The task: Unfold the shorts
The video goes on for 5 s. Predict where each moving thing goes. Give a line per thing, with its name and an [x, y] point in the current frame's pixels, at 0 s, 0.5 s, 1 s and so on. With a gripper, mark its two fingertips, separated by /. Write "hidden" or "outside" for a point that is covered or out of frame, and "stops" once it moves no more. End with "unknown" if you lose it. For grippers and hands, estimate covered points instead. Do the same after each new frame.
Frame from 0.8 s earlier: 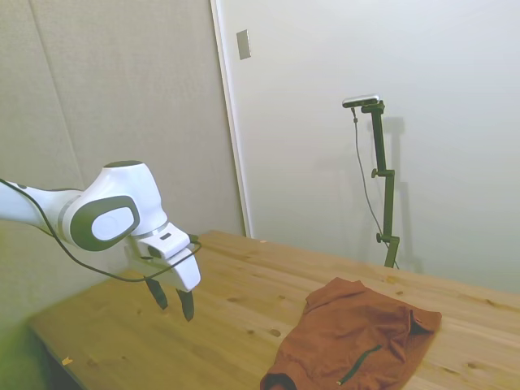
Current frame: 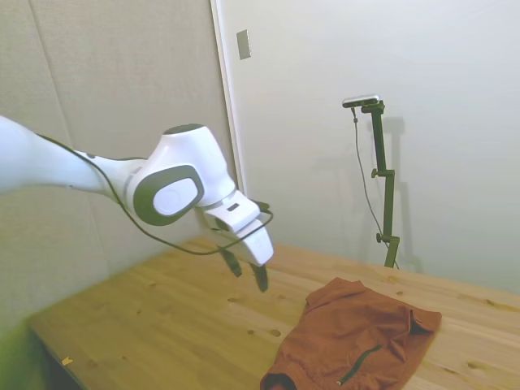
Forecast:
rust-orange shorts: [352, 341] [352, 341] [352, 341] [352, 341] [352, 341] [352, 341] [352, 341] [352, 339] [347, 331] [337, 329] [333, 330]
gripper: [274, 287]/[251, 273] [342, 289]/[317, 270] [421, 313]/[394, 286] [429, 327]/[405, 298] [423, 330]/[401, 302] [414, 327]/[401, 309] [410, 318]/[406, 313] [390, 277]/[390, 277] [316, 243]/[315, 243] [262, 243]/[262, 243] [253, 257]/[252, 256]

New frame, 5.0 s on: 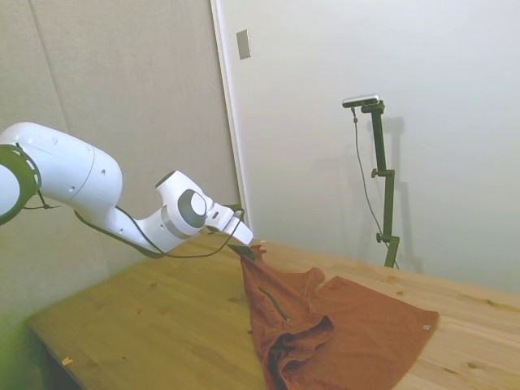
rust-orange shorts: [333, 330] [333, 331] [333, 331] [333, 331] [333, 331] [333, 331] [333, 331] [333, 331] [333, 331] [331, 330] [308, 332]
gripper: [253, 257]/[252, 256] [253, 238]/[245, 236] [282, 244]/[263, 241] [327, 285]/[295, 280] [349, 317]/[314, 310] [342, 324]/[307, 317] [335, 328]/[301, 321] [329, 327]/[307, 322] [320, 323]/[315, 322] [288, 299]/[288, 299] [216, 307]/[216, 307]

